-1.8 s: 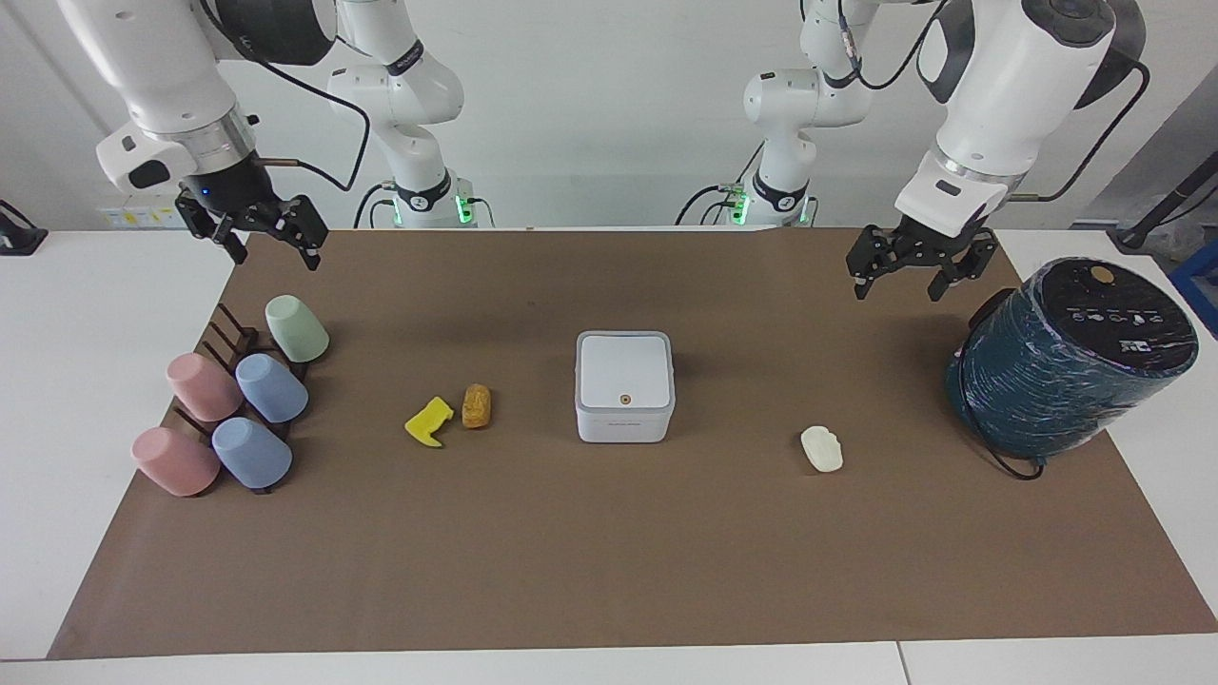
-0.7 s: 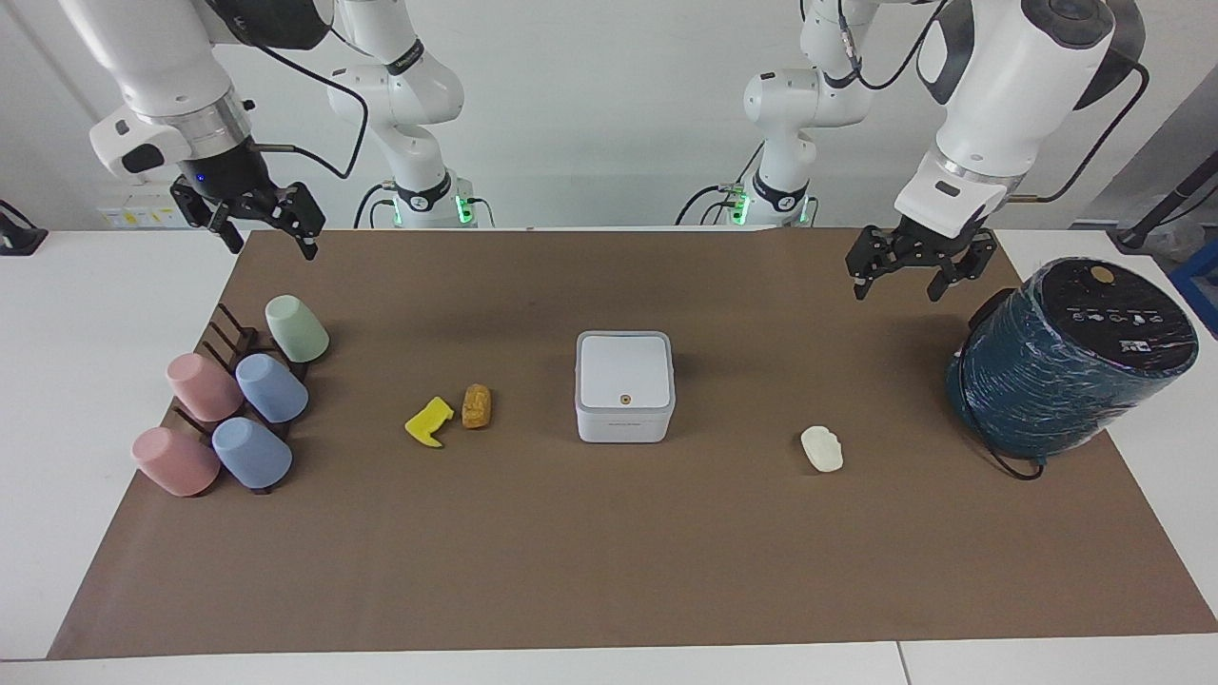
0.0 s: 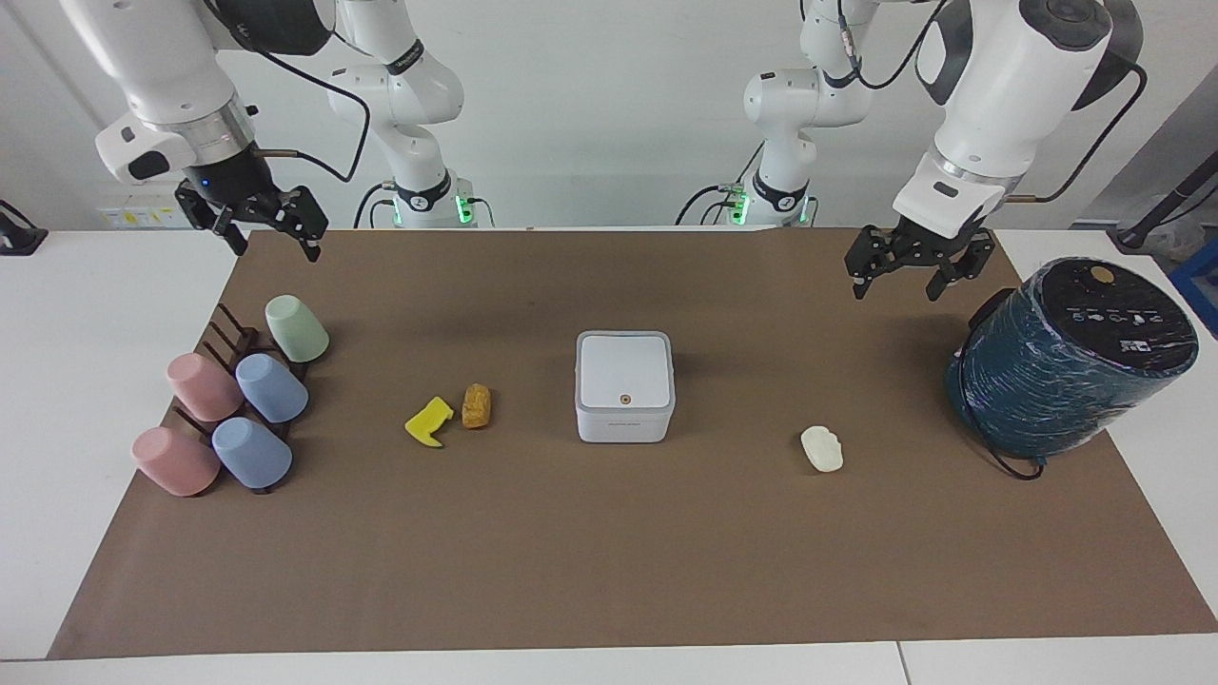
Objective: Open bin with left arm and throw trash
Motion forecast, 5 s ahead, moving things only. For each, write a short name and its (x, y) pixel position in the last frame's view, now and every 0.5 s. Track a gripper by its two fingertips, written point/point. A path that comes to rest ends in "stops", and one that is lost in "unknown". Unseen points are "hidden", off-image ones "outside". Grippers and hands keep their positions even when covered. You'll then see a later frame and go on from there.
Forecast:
yellow scrap: (428, 422) (428, 422) (428, 422) (428, 422) (428, 422) (428, 422) (424, 422) (418, 422) (413, 424) (420, 396) (477, 379)
robot's left gripper: (863, 293)/(931, 294) (864, 292)/(932, 293) (861, 296)/(929, 297) (791, 319)/(832, 319) (708, 347)/(709, 347) (668, 361)/(669, 361) (634, 389)/(634, 389) (624, 393)/(625, 393) (624, 393)/(624, 393) (658, 356)/(658, 356) (749, 306)/(750, 306)
robot's right gripper: (244, 251)/(312, 257) (253, 266)/(320, 271) (282, 324)/(345, 328) (354, 385)/(410, 393) (384, 411)/(435, 421) (390, 421)/(439, 432) (404, 431)/(435, 439) (418, 433)/(421, 434) (410, 437)/(412, 437) (401, 408)/(404, 409) (466, 390)/(469, 390)

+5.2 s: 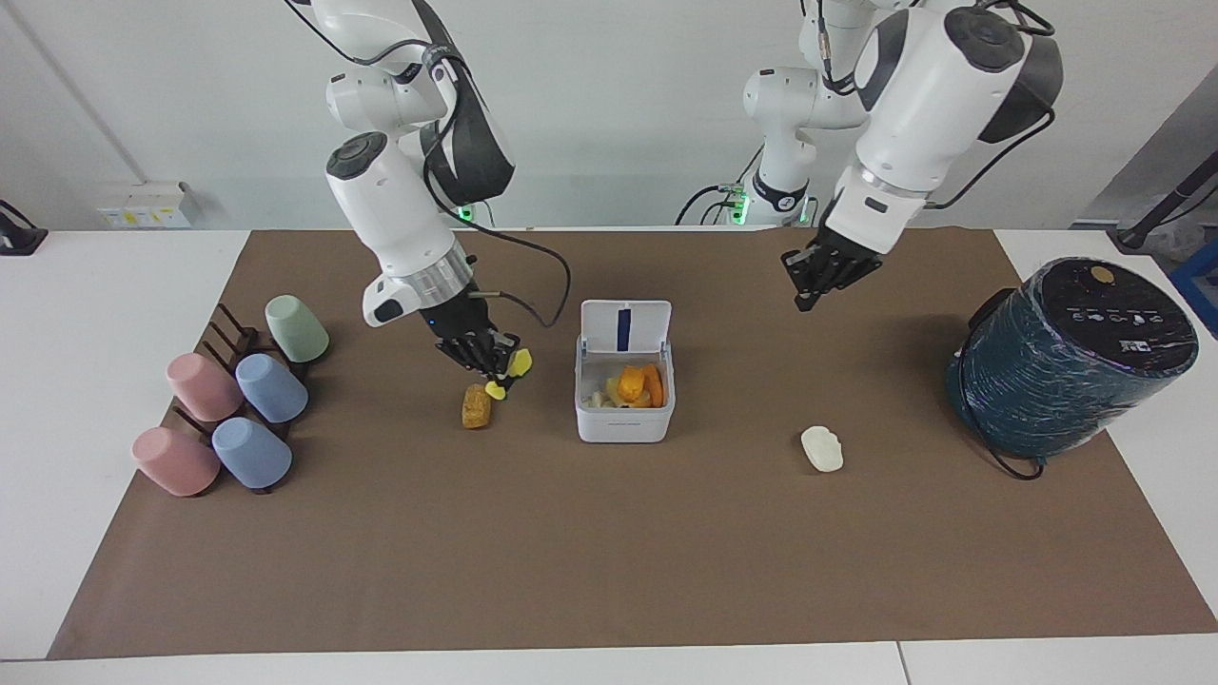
yellow scrap: (506, 375) (575, 375) (598, 374) (617, 373) (617, 394) stops
white crumpled lump: (822, 449) (822, 449) (822, 449) (822, 449) (823, 449) (813, 452) (811, 446) (766, 410) (689, 377) (650, 376) (648, 384)
robot's left gripper: (802, 305)/(803, 305) (866, 341)/(903, 340) (848, 383)/(907, 381) (824, 425)/(880, 424) (806, 456)/(858, 454) (810, 461)/(833, 461) (817, 457)/(821, 457) (794, 413)/(798, 413) (686, 379)/(690, 379) (643, 379)/(645, 378) (631, 376)/(675, 369)
robot's right gripper: (501, 388)/(503, 389) (573, 388)/(575, 388) (602, 386)/(604, 386) (606, 382)/(621, 385) (589, 375)/(632, 383) (566, 382)/(611, 387) (438, 385)/(493, 389) (396, 394)/(456, 386) (421, 416)/(476, 402) (434, 415)/(488, 401) (447, 408)/(497, 394)

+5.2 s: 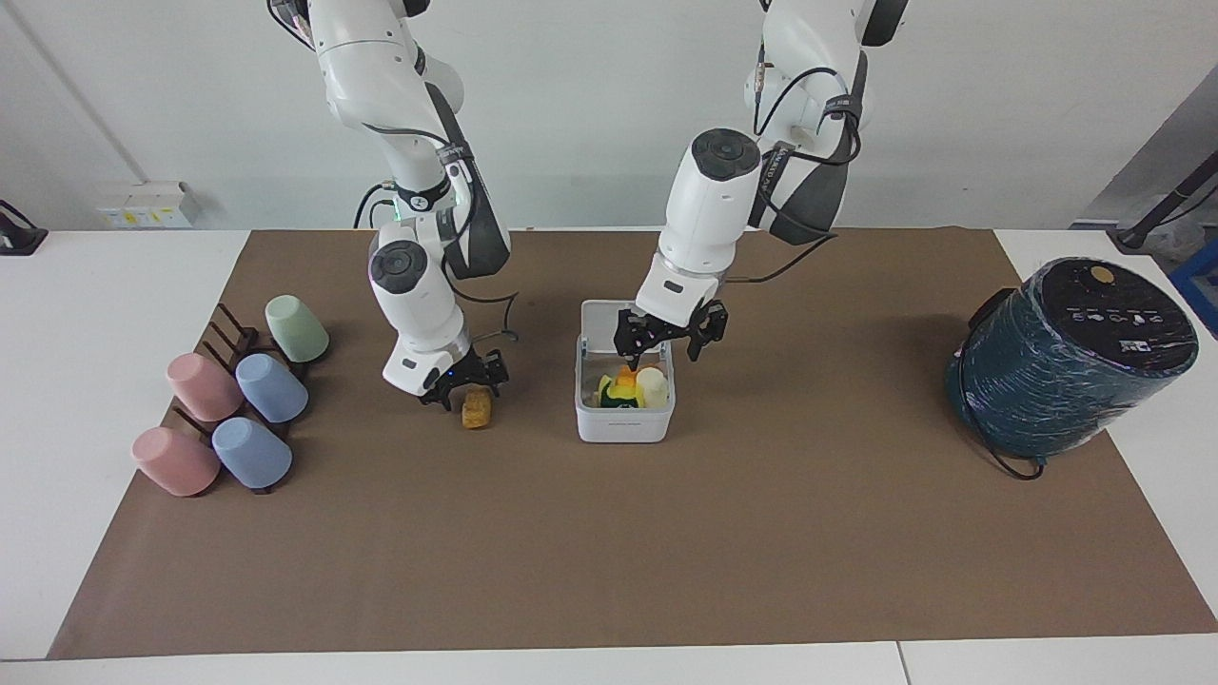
brown bread-like piece: (476, 405) (471, 410) (483, 416) (528, 414) (585, 394) (615, 379) (621, 375) (631, 378) stops
robot's left gripper: (635, 368)/(690, 358) (732, 358)/(789, 343) (852, 319)/(916, 313) (889, 267)/(958, 268) (897, 267)/(965, 266) (883, 287)/(948, 287) (880, 283)/(945, 283) stops
robot's right gripper: (450, 407)/(495, 394) (462, 405)/(484, 400) (476, 410)/(499, 408) (540, 407)/(558, 409) (593, 382)/(609, 389) (625, 364)/(640, 371) (630, 361)/(644, 369) (627, 351)/(655, 366) (606, 366)/(642, 376) (518, 411)/(567, 411) (391, 413)/(452, 419)

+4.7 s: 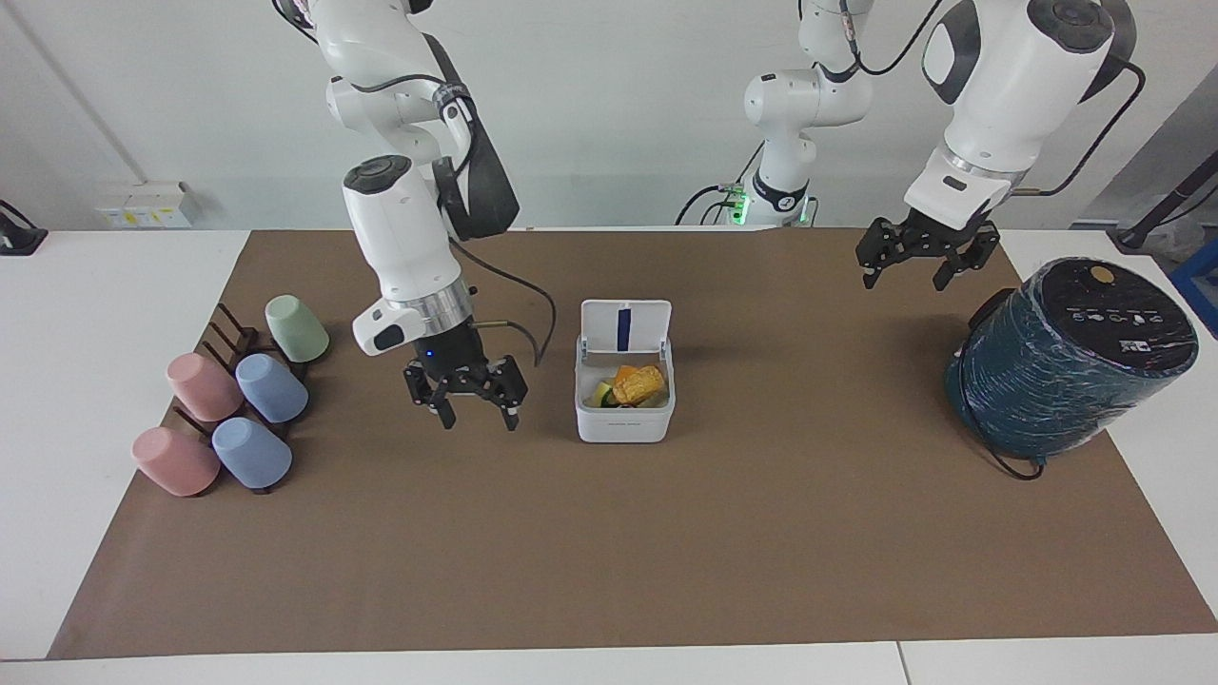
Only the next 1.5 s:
robot's right gripper: (454, 425)/(512, 426) (335, 385)/(399, 392) (273, 314)/(340, 323) (232, 258)/(303, 266)

